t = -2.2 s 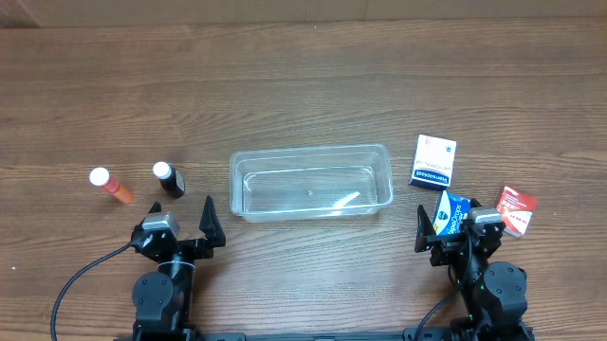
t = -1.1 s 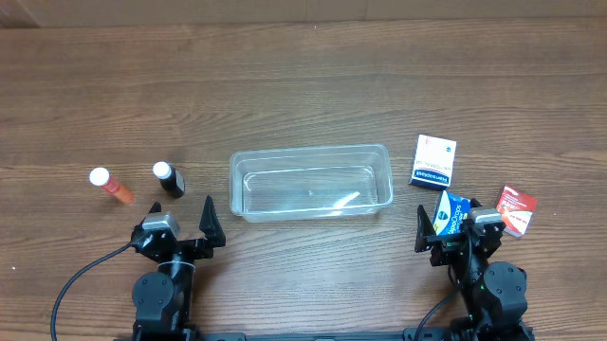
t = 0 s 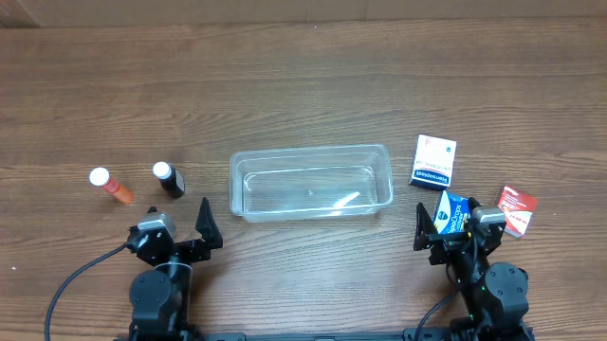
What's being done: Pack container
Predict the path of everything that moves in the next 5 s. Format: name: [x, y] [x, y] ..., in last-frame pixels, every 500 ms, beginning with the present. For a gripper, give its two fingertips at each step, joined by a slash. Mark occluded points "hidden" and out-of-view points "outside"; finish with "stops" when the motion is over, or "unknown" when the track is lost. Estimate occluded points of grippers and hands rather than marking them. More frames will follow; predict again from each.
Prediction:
dark bottle with white cap: [169, 180] [169, 180] [169, 180] [169, 180] [168, 180] hidden hidden hidden [245, 186] stops
robot's left gripper: [155, 211]/[203, 202] [129, 187]/[185, 171] [120, 178]/[175, 158] [133, 175]/[175, 160] [155, 184]/[175, 177] [155, 160]/[168, 155] [243, 151]/[257, 149] [245, 174]/[258, 171] [233, 179]/[270, 173] [193, 136]/[248, 124] [53, 194]/[102, 153]
robot's right gripper: [421, 206]/[468, 201] [421, 177]/[471, 179] [423, 155]/[475, 159] [425, 157]/[476, 161] [425, 157]/[476, 161] [425, 158]/[477, 162] [442, 156]/[493, 166] stops

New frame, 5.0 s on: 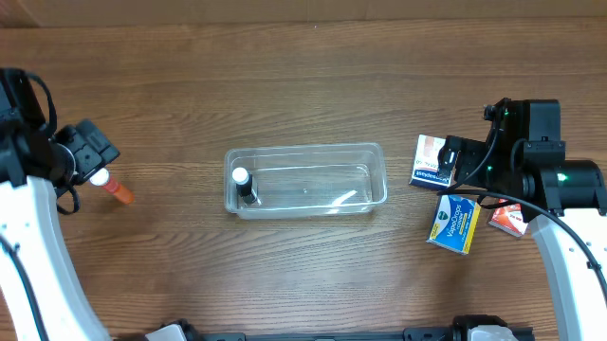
orange tube with white cap: [112, 186] [112, 186] [131, 179] [150, 173] [179, 172] [224, 178] [236, 190] [238, 197] stops
robot's left gripper: [53, 194]/[102, 153] [83, 200]/[123, 168] [101, 192]/[117, 180] [109, 194]/[118, 187] [178, 186]/[191, 183] [224, 182]/[236, 181] [230, 198]/[240, 197] [222, 203]/[249, 200] [210, 159]/[263, 154] [108, 154]/[161, 126] [118, 165]/[168, 137]
robot's right gripper: [441, 156]/[492, 167] [441, 156]/[492, 167] [441, 156]/[492, 167] [441, 156]/[492, 167] [441, 156]/[492, 167] [440, 156]/[490, 167] [440, 156]/[490, 167] [439, 156]/[490, 167] [440, 156]/[490, 167] [438, 129]/[487, 141] [416, 157]/[459, 165]

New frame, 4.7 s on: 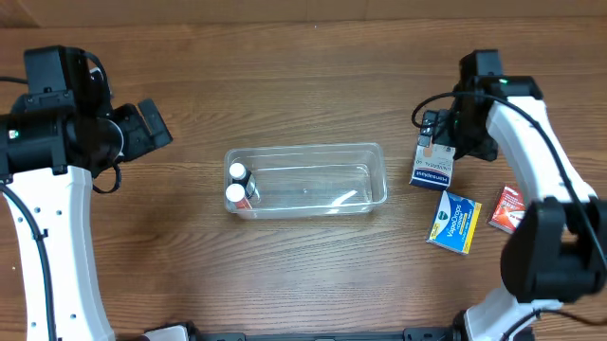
white Hansaplast box: [433, 162] [435, 163] [434, 163] [419, 131] [375, 159] [354, 178] stops
robot's right gripper: [424, 143]/[469, 153] [413, 164]/[455, 172] [418, 165]/[449, 171] [412, 128]/[449, 131] [347, 166]/[382, 162] [343, 177]/[381, 173] [346, 175]/[390, 171] [475, 152]/[524, 176] [437, 207]/[479, 225] [432, 214]/[473, 232] [431, 220]/[469, 236]

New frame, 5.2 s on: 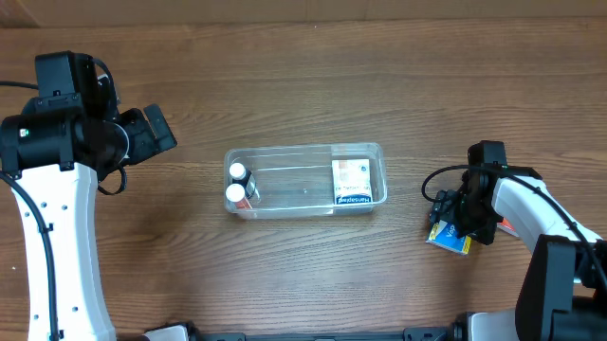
blue and yellow VapoDrops box: [454, 223] [438, 190] [380, 143] [312, 171] [313, 180] [313, 184] stops
robot's right gripper: [434, 222]/[467, 235] [440, 196]/[471, 209] [337, 142]/[374, 138] [297, 180]/[331, 178] [297, 183]/[331, 181] [295, 193]/[330, 191] [303, 184]/[350, 180] [482, 109]/[533, 140] [500, 187]/[542, 215] [488, 197]/[530, 221] [494, 197]/[536, 219]

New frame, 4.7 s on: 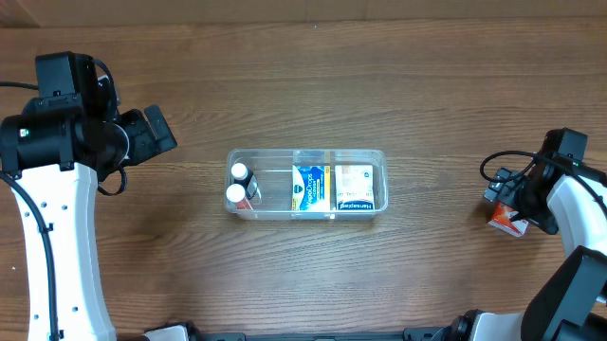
small red box: [513, 210] [510, 208] [507, 206] [505, 204] [441, 184] [378, 164] [358, 178] [358, 184] stops
robot's left gripper: [119, 164]/[169, 136] [119, 164]/[169, 136] [119, 164]/[169, 136] [119, 164]/[169, 136] [119, 164]/[169, 136] [119, 165]/[169, 137] [119, 165]/[169, 137] [119, 165]/[169, 138] [119, 166]/[170, 140] [129, 144]/[183, 130] [142, 172]/[201, 171]
robot's right gripper: [494, 196]/[537, 219] [487, 204]/[528, 226] [483, 202]/[515, 220] [488, 198]/[517, 215] [472, 155]/[499, 170] [363, 167]/[394, 166] [344, 188]/[374, 188] [335, 191]/[378, 190] [373, 97]/[426, 109] [457, 100]/[507, 120] [462, 116]/[516, 135]

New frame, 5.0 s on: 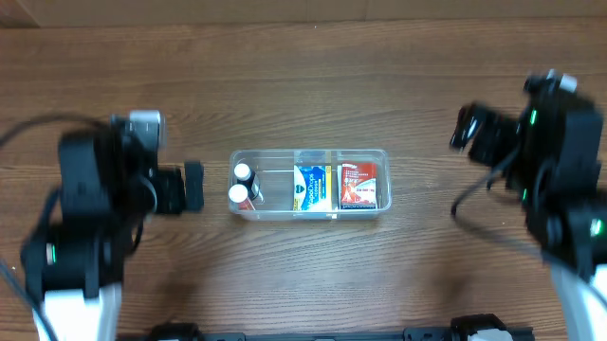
robot's left gripper: [142, 172]/[201, 171] [154, 215]/[209, 215] [157, 216]/[211, 215] [157, 216]/[211, 216] [157, 217]/[211, 216] [157, 217]/[211, 216] [157, 217]/[211, 216] [157, 217]/[211, 217] [164, 230]/[216, 231] [154, 192]/[209, 195] [158, 203]/[211, 204]
robot's right gripper: [462, 116]/[516, 135] [438, 192]/[488, 208] [433, 194]/[482, 209] [434, 192]/[479, 204] [433, 188]/[486, 182] [424, 196]/[476, 188] stops

